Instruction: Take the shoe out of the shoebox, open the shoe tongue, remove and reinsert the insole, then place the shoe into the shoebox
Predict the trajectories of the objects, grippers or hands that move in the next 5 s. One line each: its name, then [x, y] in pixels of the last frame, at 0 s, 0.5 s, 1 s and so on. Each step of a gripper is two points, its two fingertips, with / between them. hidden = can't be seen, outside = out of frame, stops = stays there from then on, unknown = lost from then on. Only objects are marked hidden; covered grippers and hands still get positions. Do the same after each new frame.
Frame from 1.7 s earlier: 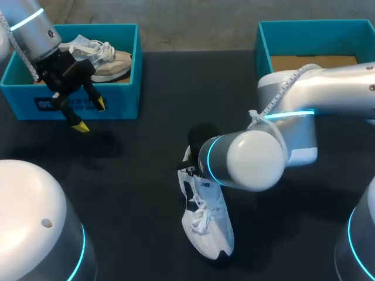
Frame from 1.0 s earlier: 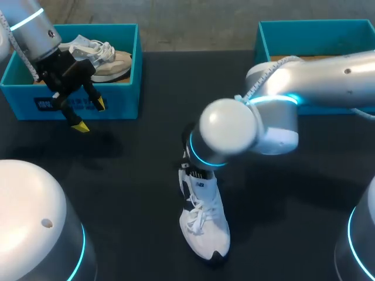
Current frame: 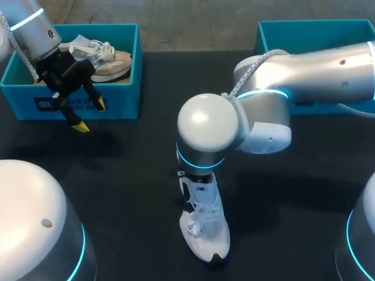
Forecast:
robot's right gripper: [194, 175]/[194, 175] [194, 170]/[194, 170] [196, 177]/[196, 177] [197, 185]/[197, 185] [198, 178]/[198, 178] [200, 184]/[201, 183] [190, 189]/[210, 185] [184, 191]/[216, 185] [183, 193]/[215, 187] [183, 194]/[216, 188] [184, 194]/[219, 188]

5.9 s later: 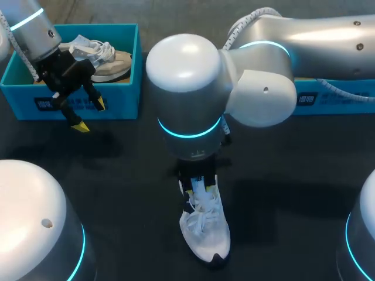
robot's right gripper: [193, 192]/[204, 190] [198, 187]/[206, 185] [199, 182]/[206, 180] [197, 181]/[207, 178] [198, 182]/[208, 180] [191, 178]/[208, 168] [184, 184]/[200, 156] [194, 179]/[201, 149] [197, 163]/[199, 132] [197, 160]/[196, 132] [197, 163]/[196, 136]

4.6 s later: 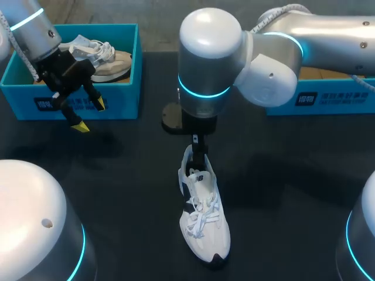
white sneaker with black accents: [204, 207] [204, 207] [204, 207] [204, 207] [206, 204] [219, 187] [234, 166] [242, 155] [258, 132] [284, 96] [296, 82]
robot's right gripper: [198, 161]/[196, 132] [197, 163]/[195, 137] [198, 167]/[196, 142] [196, 162]/[195, 153] [197, 158]/[197, 154] [212, 138]/[212, 134] [227, 104]/[227, 100] [234, 102]/[234, 98] [246, 85]/[246, 81] [271, 46]/[271, 42] [274, 43]/[274, 39]

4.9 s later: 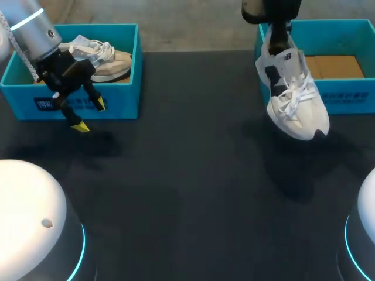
white sneaker with black accents: [291, 85] [315, 67] [337, 43] [337, 38] [343, 33] [338, 23] [332, 21] [321, 18] [319, 13] [321, 20] [323, 31]
robot's right gripper: [274, 43]/[274, 39] [294, 25]/[293, 21] [314, 7]/[312, 4] [312, 5]/[311, 2] [321, 0]/outside outside outside [359, 8]/[363, 7] [362, 7]/[366, 6] [371, 23]/outside [372, 41]/outside

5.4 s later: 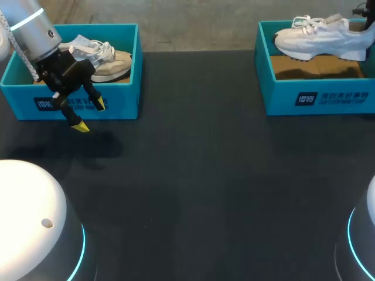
white sneaker with black accents: [325, 40] [325, 47] [327, 50] [328, 54] [328, 61] [330, 67] [330, 72] [328, 76] [326, 78] [326, 80] [324, 81]
robot's right gripper: [372, 40]/outside [369, 47]/[373, 47] [370, 52]/[374, 52] [374, 57]/outside outside outside outside [372, 81]/outside [368, 84]/[372, 84] [367, 88]/[371, 88] [362, 86]/outside

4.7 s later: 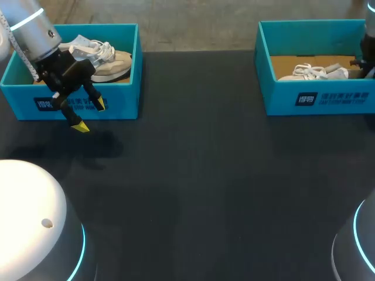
robot's left gripper: [101, 111]/[87, 130] [101, 111]/[87, 130] [101, 111]/[87, 130] [101, 111]/[87, 130] [101, 111]/[87, 130] [101, 111]/[87, 130] [101, 109]/[87, 128] [82, 82]/[59, 101] [58, 49]/[30, 64] [48, 39]/[20, 50] [49, 30]/[21, 41]
robot's right gripper: [366, 88]/[371, 88] [360, 84]/outside [354, 76]/outside [357, 65]/outside [359, 54]/outside [355, 48]/outside stops

